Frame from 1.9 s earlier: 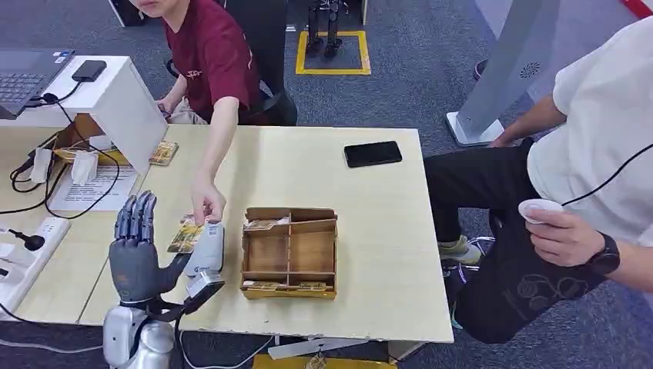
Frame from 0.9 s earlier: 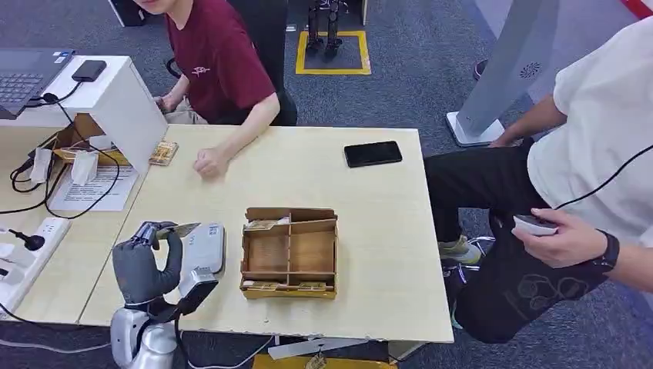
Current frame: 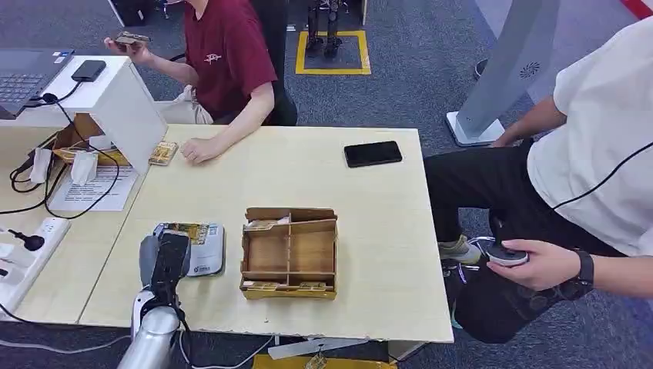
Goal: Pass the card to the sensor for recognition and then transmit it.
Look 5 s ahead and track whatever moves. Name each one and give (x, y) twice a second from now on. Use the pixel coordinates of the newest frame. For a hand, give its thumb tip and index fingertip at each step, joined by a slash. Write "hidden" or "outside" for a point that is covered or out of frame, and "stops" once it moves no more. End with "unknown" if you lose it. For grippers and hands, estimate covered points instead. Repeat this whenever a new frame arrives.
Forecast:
yellow printed card: (186, 233) (186, 240) (187, 246) (171, 227) (152, 200) (133, 173) (137, 154) (144, 144) (153, 137) (159, 150) (164, 160)
white handheld controller: (512, 257) (513, 252) (513, 247) (504, 229) (492, 208) (481, 187) (471, 182) (468, 188) (542, 179) (577, 178) (602, 177)
five-fingered robot hand: (173, 236)/(168, 226) (176, 243)/(171, 232) (179, 249)/(174, 238) (168, 230)/(163, 220) (154, 204)/(148, 196) (141, 179)/(134, 171) (143, 158)/(141, 150) (137, 148)/(137, 140) (157, 162)/(112, 113) (192, 205)/(153, 148) (229, 253)/(201, 191)
red-shirted person's right hand (as seen in image): (184, 150)/(187, 157) (169, 114)/(170, 113) (154, 78)/(153, 70) (145, 61)/(143, 52) (136, 50)/(133, 40) (128, 39)/(124, 28) (170, 129)/(184, 136) (161, 141)/(154, 149) (170, 132)/(166, 141) (170, 143)/(171, 154) (168, 145)/(171, 155)
red-shirted person's left hand (as seen in image): (133, 43)/(107, 41) (142, 63)/(125, 62) (151, 83)/(143, 82) outside outside outside outside outside outside outside outside
white-shirted person's hand with watch: (503, 244)/(488, 264) (505, 239)/(488, 258) (508, 234)/(488, 251) (501, 217)/(481, 230) (493, 196)/(472, 206) (484, 175)/(463, 181) (475, 171)/(455, 176) (472, 177)/(450, 182) (560, 171)/(516, 169) (577, 163)/(557, 173) (588, 157)/(587, 177)

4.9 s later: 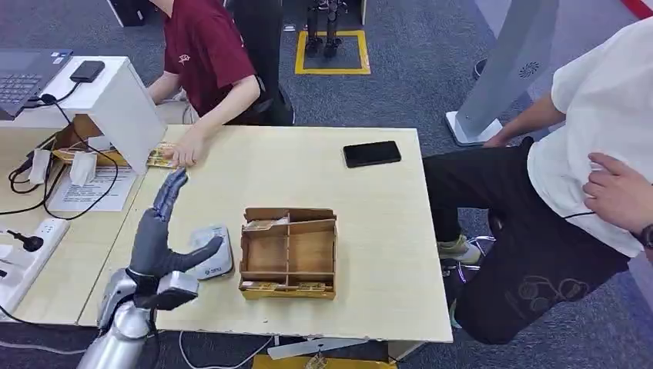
yellow printed card: (264, 285) (264, 285) (264, 285) (264, 285) (264, 285) (264, 285) (231, 243) (190, 190) (149, 138) (136, 123) (126, 111)
white handheld controller: (605, 176) (589, 178) (559, 183) (558, 186) (557, 187) (557, 188) (556, 174) (556, 158) (555, 142) (543, 156) (534, 167)
five-fingered robot hand: (219, 239)/(186, 175) (267, 310)/(263, 254) (274, 321)/(286, 273) (264, 306)/(281, 262) (264, 299)/(277, 257) (259, 291)/(264, 274) (222, 244)/(226, 233) (178, 188)/(181, 177) (135, 132)/(137, 121) (127, 121)/(129, 111) (120, 113)/(123, 103)
red-shirted person's right hand (as seen in image): (170, 153)/(174, 164) (160, 113)/(158, 119) (140, 72)/(135, 62) (161, 109)/(155, 110) (165, 116)/(159, 119) (165, 116)/(159, 119) (164, 111)/(158, 115) (161, 105)/(156, 109) (159, 99)/(154, 103) (144, 106)/(138, 112) (132, 111)/(126, 119)
white-shirted person's hand with watch: (591, 156)/(590, 176) (575, 159)/(574, 178) (543, 171)/(548, 188) (540, 174)/(546, 190) (541, 178)/(546, 192) (542, 180)/(546, 194) (547, 165)/(542, 179) (554, 145)/(538, 159) (560, 125)/(534, 139) (548, 141)/(521, 153) (538, 154)/(510, 165)

